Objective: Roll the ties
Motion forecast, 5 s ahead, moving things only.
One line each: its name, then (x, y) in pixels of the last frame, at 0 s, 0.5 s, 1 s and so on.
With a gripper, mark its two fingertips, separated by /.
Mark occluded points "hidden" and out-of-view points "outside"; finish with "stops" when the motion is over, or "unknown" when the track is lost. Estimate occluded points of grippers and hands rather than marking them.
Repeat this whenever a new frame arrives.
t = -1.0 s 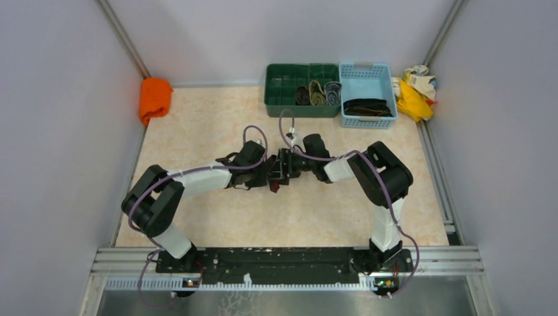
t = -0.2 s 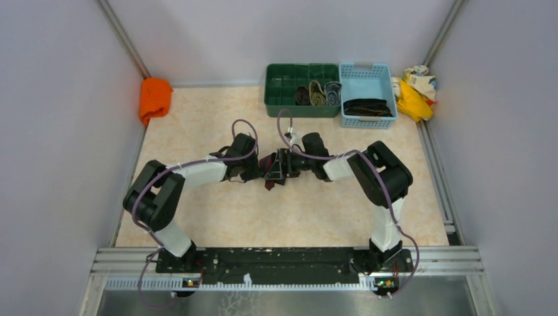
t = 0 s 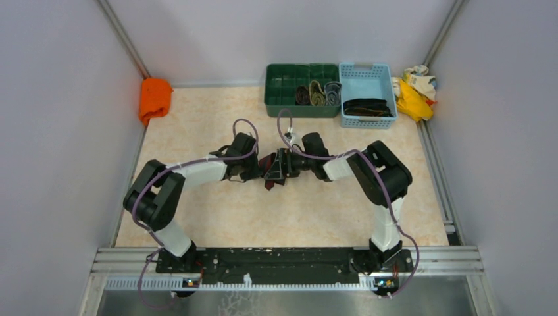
dark red tie: (272, 171) (272, 171) (272, 170) (272, 169) (272, 169) (271, 169) (270, 169) (284, 149) (299, 129) (307, 112) (302, 111)
green divided bin: (303, 90) (303, 90) (303, 90) (303, 90) (303, 90) (303, 90) (303, 90) (303, 90) (303, 90) (302, 92) (302, 105)
robot's left gripper: (260, 177)/(260, 177) (258, 177)/(258, 177) (256, 174)/(256, 174) (257, 173)/(257, 173) (264, 170)/(264, 170) (264, 170)/(264, 170) (252, 177)/(253, 177) (252, 155)/(252, 155) (278, 95)/(278, 95) (274, 96)/(274, 96) (281, 118)/(281, 118)
robot's right gripper: (265, 178)/(275, 177) (265, 175)/(276, 175) (263, 168)/(275, 169) (263, 167)/(272, 167) (262, 168)/(269, 169) (265, 170)/(267, 170) (264, 170)/(267, 170) (274, 144)/(277, 144) (303, 114)/(307, 114) (305, 114)/(309, 114) (300, 108)/(303, 108)

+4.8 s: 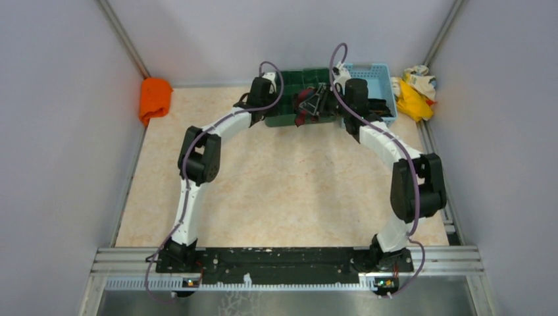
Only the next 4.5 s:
dark red tie: (305, 105) (296, 122) (289, 129) hidden hidden hidden (292, 134) stops
green divided bin: (300, 97) (305, 119) (302, 122) (301, 123) (304, 124) stops
robot's left gripper: (278, 110)/(278, 110) (282, 133)/(282, 133) (266, 130)/(266, 130) (253, 118)/(254, 118) (250, 119)/(251, 119) (249, 120)/(249, 120) (248, 122)/(249, 122) (249, 124)/(249, 124) (246, 126)/(248, 126) (245, 126)/(247, 126)
robot's right gripper: (302, 105)/(306, 105) (291, 120)/(295, 120) (285, 133)/(289, 133) (281, 132)/(287, 132) (290, 138)/(295, 138) (291, 141)/(297, 140) (283, 134)/(300, 131) (283, 134)/(303, 130) (292, 95)/(321, 93) (310, 107)/(339, 105)

